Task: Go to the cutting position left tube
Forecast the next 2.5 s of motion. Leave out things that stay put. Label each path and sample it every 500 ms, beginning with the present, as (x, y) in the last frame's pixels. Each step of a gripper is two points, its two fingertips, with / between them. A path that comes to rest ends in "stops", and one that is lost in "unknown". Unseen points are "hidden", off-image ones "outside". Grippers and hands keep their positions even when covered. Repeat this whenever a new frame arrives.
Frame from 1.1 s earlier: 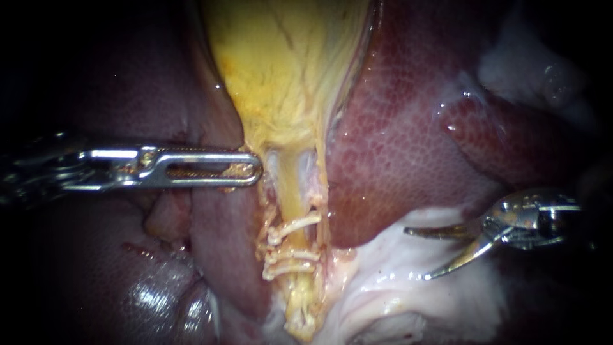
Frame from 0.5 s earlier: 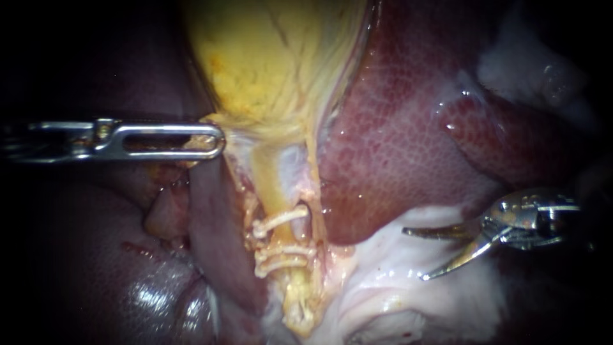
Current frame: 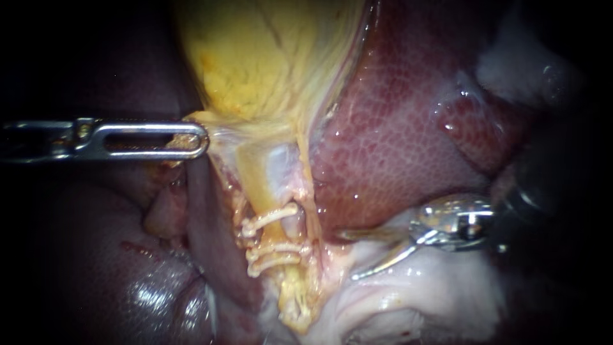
right gripper: (336, 233)/(351, 278) (293, 228)/(296, 264) (277, 225)/(269, 255) (262, 228)/(257, 262) (236, 233)/(241, 271) (218, 234)/(230, 271)

